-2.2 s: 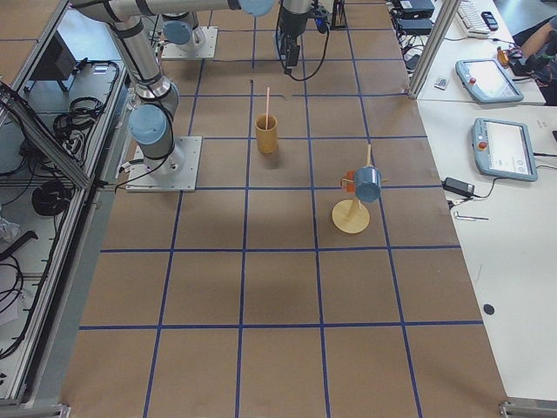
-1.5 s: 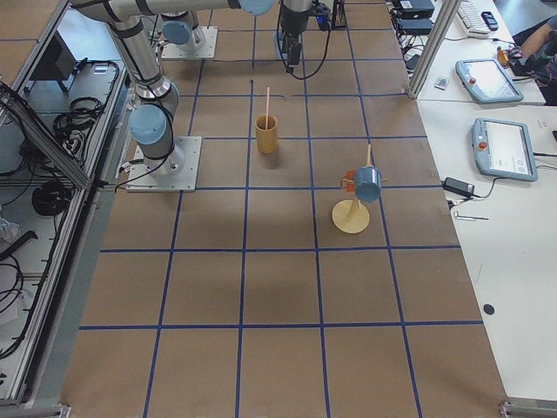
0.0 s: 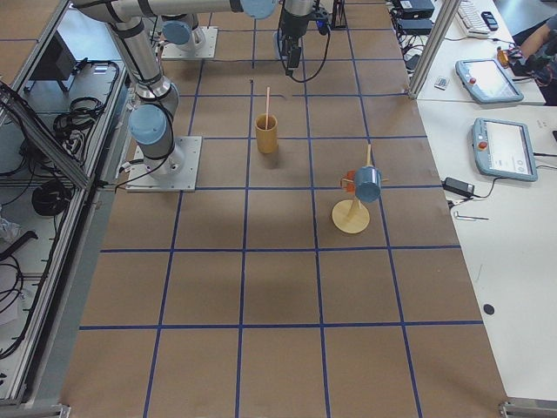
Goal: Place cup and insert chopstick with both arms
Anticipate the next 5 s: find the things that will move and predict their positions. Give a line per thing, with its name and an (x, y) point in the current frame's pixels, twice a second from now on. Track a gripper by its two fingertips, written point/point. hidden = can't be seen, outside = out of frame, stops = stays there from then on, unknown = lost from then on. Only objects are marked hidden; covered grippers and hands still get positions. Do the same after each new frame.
robot's left gripper: outside outside outside outside outside outside outside/(300, 6) (296, 4)/(299, 15) (292, 14)/(294, 26) (290, 17)/(292, 29) (284, 22)/(285, 33)
robot's right gripper: (284, 57)/(289, 74) (285, 57)/(289, 75) (284, 58)/(289, 75) (284, 62)/(284, 79) (287, 69)/(279, 84) (287, 76)/(272, 88) (282, 88)/(266, 96) (275, 96)/(261, 102) (270, 97)/(264, 99) stops

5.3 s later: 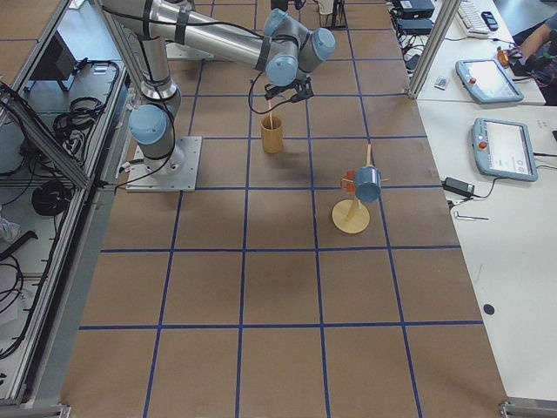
pink chopstick: (271, 115) (272, 109) (275, 99) (283, 86) (291, 73) (296, 66) (298, 64) (299, 64) (299, 67) (299, 70) (299, 72)
robot's left gripper: (279, 27)/(281, 38) (279, 37)/(280, 40) (285, 42)/(285, 42) (290, 58)/(290, 59) (291, 67)/(292, 67) (295, 72)/(295, 73) (295, 66)/(299, 71) (301, 31)/(307, 41) (305, 4)/(309, 15) outside outside
robot's right gripper: (268, 97)/(267, 98) (269, 93)/(268, 94) (272, 81)/(270, 81) (282, 62)/(280, 62) (290, 46)/(288, 47) (294, 37)/(292, 37) (295, 36)/(292, 37) (298, 30)/(295, 31) (303, 24)/(301, 25) (303, 27)/(301, 28) (303, 32)/(301, 33)

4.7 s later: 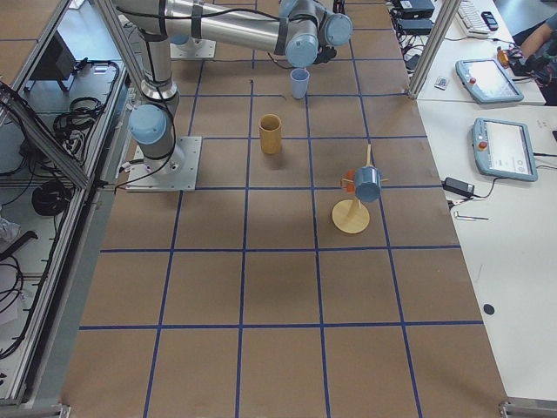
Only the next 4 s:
robot's right gripper: (303, 30)/(301, 31) (302, 33)/(300, 34) (304, 33)/(302, 34) (304, 34)/(301, 35) (314, 32)/(296, 36) (324, 34)/(301, 42) (311, 50)/(296, 66) (302, 67)/(298, 83) (300, 62)/(303, 79)

